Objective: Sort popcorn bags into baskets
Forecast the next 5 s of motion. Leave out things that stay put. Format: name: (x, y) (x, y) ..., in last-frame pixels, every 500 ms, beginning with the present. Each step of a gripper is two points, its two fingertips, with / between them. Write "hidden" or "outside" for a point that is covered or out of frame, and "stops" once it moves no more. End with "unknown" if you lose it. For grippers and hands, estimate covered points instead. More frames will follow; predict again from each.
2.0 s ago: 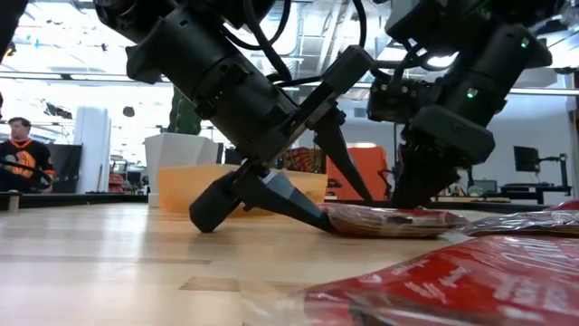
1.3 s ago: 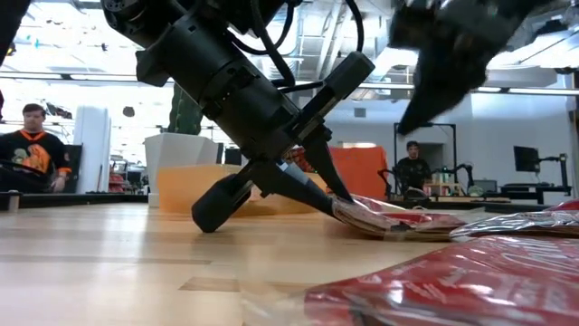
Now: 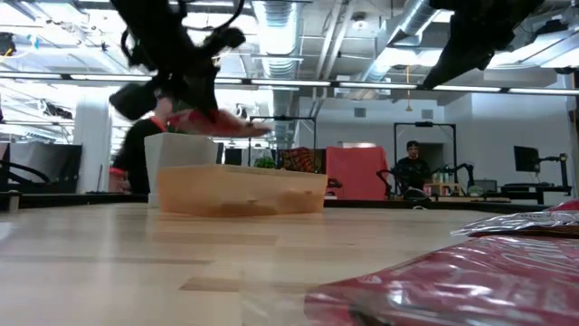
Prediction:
red popcorn bag: (219, 124) (220, 163) hidden hidden hidden hidden hidden hidden hidden hidden hidden
red popcorn bag: (570, 206) (570, 206) (570, 206) (570, 206) (568, 203) (525, 193) (381, 212) (344, 210) (333, 212) (322, 210) (323, 212)
red popcorn bag: (532, 225) (532, 225) (532, 225) (532, 225) (522, 223) (432, 225) (216, 256) (192, 258) (190, 258) (181, 259) (181, 259)
robot's left gripper: (222, 108)/(223, 108) (219, 147)/(220, 146) (212, 159)/(230, 143) (277, 85)/(296, 53) (304, 34)/outside (264, 59)/(291, 12) (221, 142)/(252, 105) (138, 170)/(180, 125) (210, 149)/(254, 88) (247, 169)/(288, 123) (214, 187)/(261, 139)
robot's right gripper: (425, 85)/(426, 85) (420, 91)/(421, 92) (420, 92)/(420, 93) (512, 136)/(511, 138) outside outside (351, 209)/(353, 211) (378, 132)/(379, 134) (389, 227)/(390, 227) (353, 179)/(354, 181) (375, 199)/(378, 200)

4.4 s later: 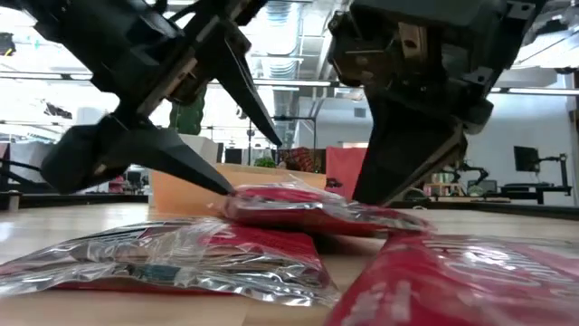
red popcorn bag: (321, 210) (323, 212) (314, 211) (289, 208) (306, 173) (329, 108) (308, 87) (280, 131) (271, 149) (270, 160) hidden
red popcorn bag: (181, 259) (181, 259) (177, 259) (171, 259) stops
red popcorn bag: (463, 283) (465, 283) (465, 282) (459, 280) (452, 282) (448, 284) stops
robot's left gripper: (245, 166)/(285, 118) (219, 179)/(267, 127) (222, 195)/(266, 154) (229, 187)/(243, 176) (266, 143)/(266, 143) (287, 51)/(287, 51) (283, 57)/(283, 57) (268, 99)/(268, 99) (264, 122)/(264, 122) (266, 136)/(273, 130) (280, 129)/(299, 109)
robot's right gripper: (358, 211)/(360, 212) (382, 185)/(384, 186) (327, 214)/(329, 215) (319, 209)/(321, 210) (395, 99)/(396, 102) (450, 32)/(450, 36) (447, 36)/(447, 37) (454, 44)/(454, 46) (455, 47)/(455, 50) (458, 49)/(458, 51) (476, 52)/(476, 55)

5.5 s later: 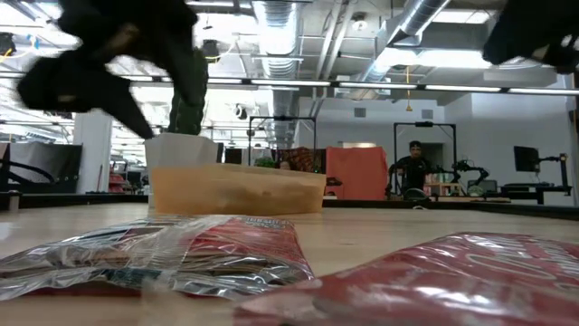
red popcorn bag: (167, 256) (167, 256) (168, 256) (177, 256) (181, 256) (210, 249) (211, 252) (216, 248) (222, 243) (241, 234) (290, 145)
robot's left gripper: (167, 121)/(203, 87) (113, 151)/(153, 109) (129, 213)/(177, 158) (152, 227)/(200, 170) (160, 223)/(206, 167) (171, 219)/(214, 164) (112, 248)/(170, 194) (139, 233)/(196, 184) (183, 232)/(226, 188) (218, 194)/(220, 192) (253, 111)/(254, 110)
robot's right gripper: (481, 60)/(480, 66) (415, 173)/(416, 175) (380, 217)/(381, 218) (329, 207)/(330, 209) (312, 236)/(314, 238) (289, 225)/(291, 226) (297, 233)/(299, 234) (285, 223)/(286, 224) (289, 227)/(291, 228) (308, 167)/(310, 170) (381, 2)/(381, 6)

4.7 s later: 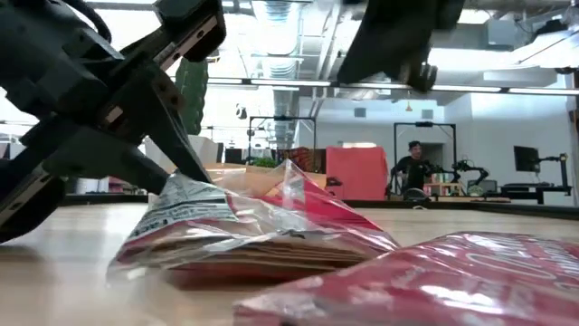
red popcorn bag: (252, 228) (291, 114) (240, 105) (229, 143) (234, 163) (240, 184) stops
red popcorn bag: (448, 284) (448, 284) (448, 284) (448, 284) (448, 284) (448, 284) (448, 284) (459, 284) (470, 280) (469, 280) (464, 279)
red popcorn bag: hidden hidden hidden hidden hidden hidden hidden hidden (538, 225) (515, 225) (414, 226)
robot's left gripper: (231, 173)/(233, 171) (260, 73)/(260, 72) (223, 81)/(224, 81) (215, 115)/(219, 112) (207, 129)/(225, 117) (223, 73)/(249, 33) (209, 77)/(240, 29) (217, 69)/(247, 20) (219, 70)/(248, 21) (215, 74)/(243, 26) (212, 82)/(241, 37)
robot's right gripper: (340, 85)/(341, 88) outside (398, 2)/(399, 7) (398, 11)/(399, 13) (402, 9)/(403, 13) outside outside outside outside outside (414, 197)/(414, 197)

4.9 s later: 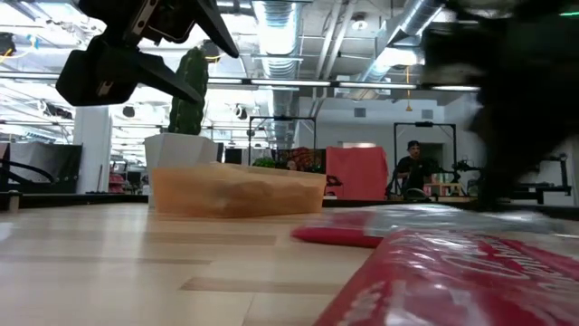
red popcorn bag: (464, 279) (464, 279) (464, 279) (435, 269) (400, 256) (364, 243) (375, 267) (383, 276) stops
red popcorn bag: (421, 226) (389, 225) (385, 225) (374, 223) (361, 220) (348, 217) (316, 225) (294, 227) (276, 226) (256, 225) (241, 224)
robot's left gripper: (212, 81)/(240, 35) (209, 87)/(237, 43) (209, 87)/(238, 43) (208, 89)/(237, 45) (210, 89)/(239, 46) (200, 100)/(229, 61) (188, 105)/(218, 66) (195, 100)/(224, 61) (209, 159)/(239, 122) (205, 209)/(237, 184) (224, 202)/(255, 171)
robot's right gripper: (488, 216)/(487, 216) (437, 121)/(435, 124) outside (553, 281)/(548, 279) (387, 202)/(386, 202) (359, 194)/(360, 194) (316, 238)/(316, 238) (338, 166)/(337, 166) (421, 241)/(419, 240) (376, 231)/(375, 230) (320, 210)/(319, 210)

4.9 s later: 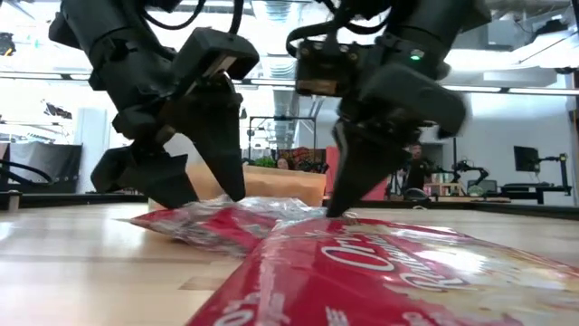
red popcorn bag: (385, 276) (385, 276) (413, 275) (434, 274) stops
red popcorn bag: (240, 225) (245, 223) (286, 225) (320, 224) (347, 220) (333, 223) (306, 211) (314, 199) (353, 125) (318, 53) (276, 128)
robot's left gripper: (216, 206)/(248, 178) (232, 197)/(264, 166) (266, 237)/(306, 192) (282, 224)/(320, 176) (287, 220)/(320, 178) (290, 226)/(325, 186) (309, 209)/(339, 171) (326, 188)/(330, 182) (348, 110)/(349, 108) (315, 35)/(316, 34) (280, 111)/(280, 110)
robot's right gripper: (333, 216)/(333, 216) (318, 174)/(318, 174) (365, 225)/(364, 224) (327, 226)/(326, 225) (365, 150)/(365, 150) (387, 238)/(387, 237) (364, 238)/(364, 238) (370, 205)/(369, 205) (461, 52)/(459, 54) (502, 37)/(500, 39) (522, 36)/(520, 37)

